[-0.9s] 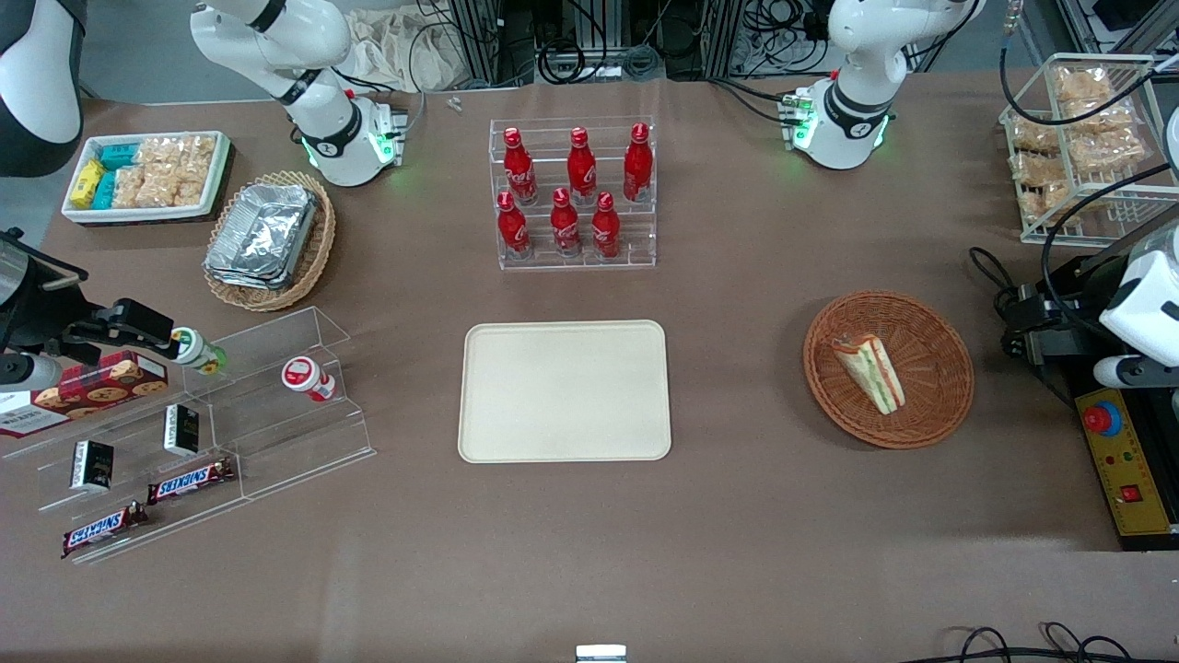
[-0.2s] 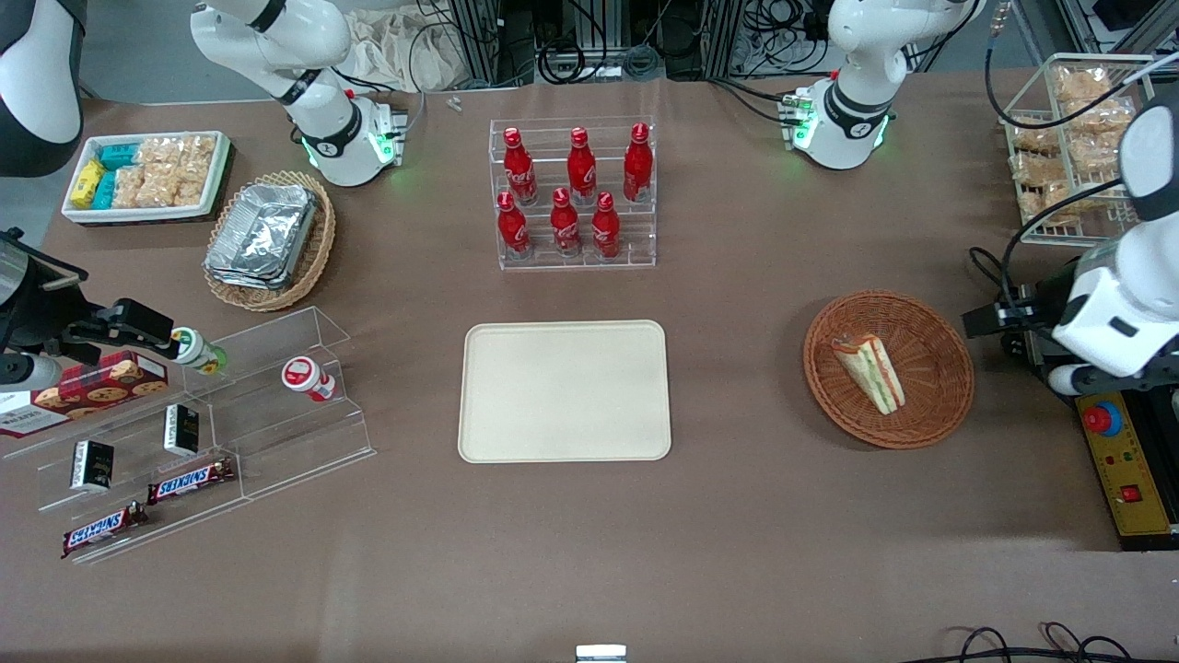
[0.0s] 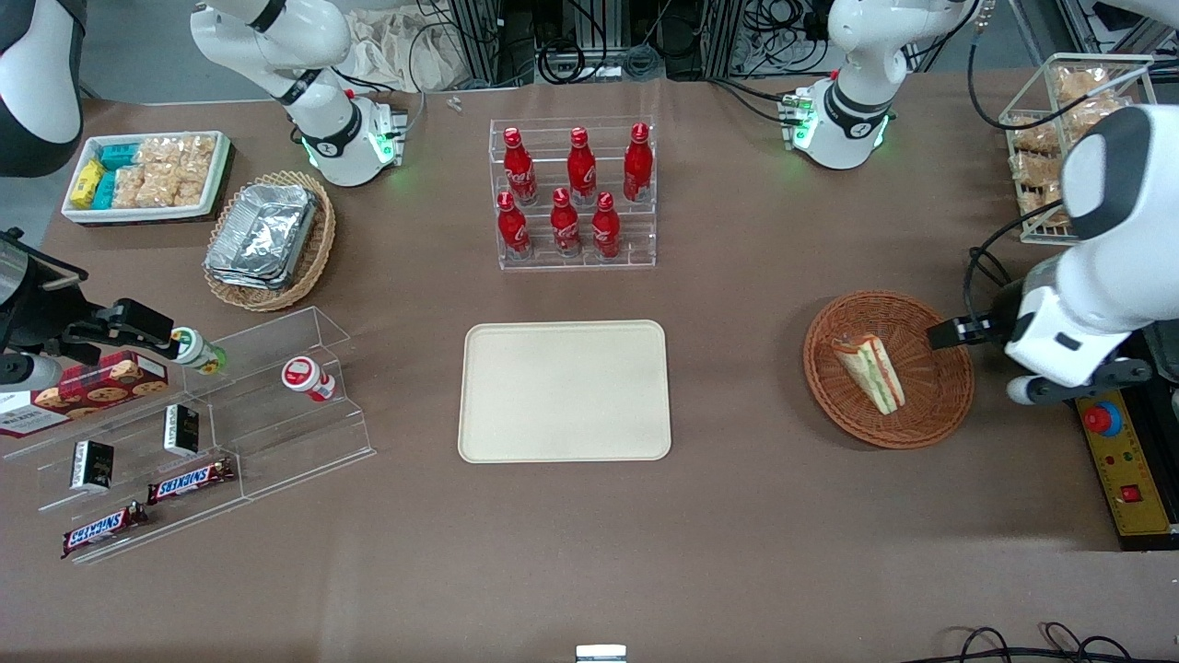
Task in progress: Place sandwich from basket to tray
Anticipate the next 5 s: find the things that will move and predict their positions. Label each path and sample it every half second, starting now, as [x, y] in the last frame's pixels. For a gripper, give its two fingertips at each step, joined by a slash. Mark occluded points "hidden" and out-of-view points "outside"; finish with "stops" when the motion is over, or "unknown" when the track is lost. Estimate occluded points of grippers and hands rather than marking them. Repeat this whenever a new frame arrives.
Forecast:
wrapped triangular sandwich: [871, 372] [871, 372] [871, 372] [871, 372] [879, 370] [919, 359] [960, 347] [869, 351] [747, 371] [688, 381] [670, 381]
gripper: [934, 345]/[998, 330] [889, 354]/[942, 335] [865, 358]/[911, 338] [857, 373]/[898, 353] [853, 372]/[884, 357] [880, 359]/[888, 354] [954, 341]/[962, 336] [873, 331]/[883, 329] [729, 343]/[738, 343] [649, 362]/[657, 363] [639, 369]/[646, 371]

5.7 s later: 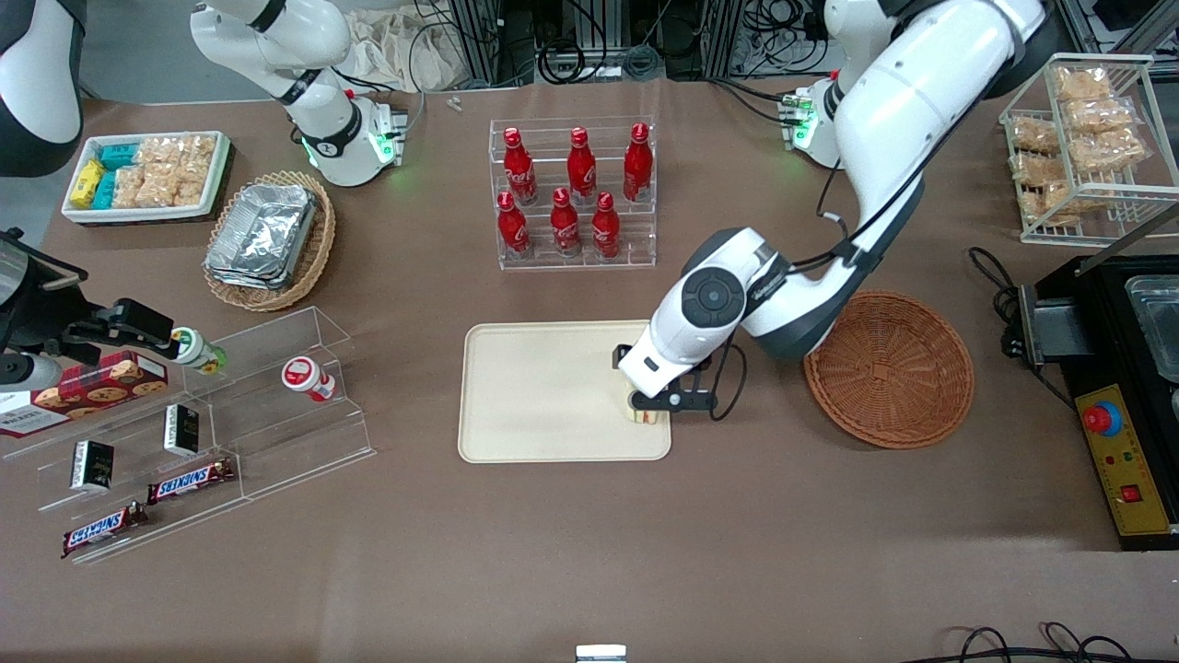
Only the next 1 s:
gripper: [627, 370]/[675, 370] [736, 357]/[798, 353] [884, 339]/[955, 340]

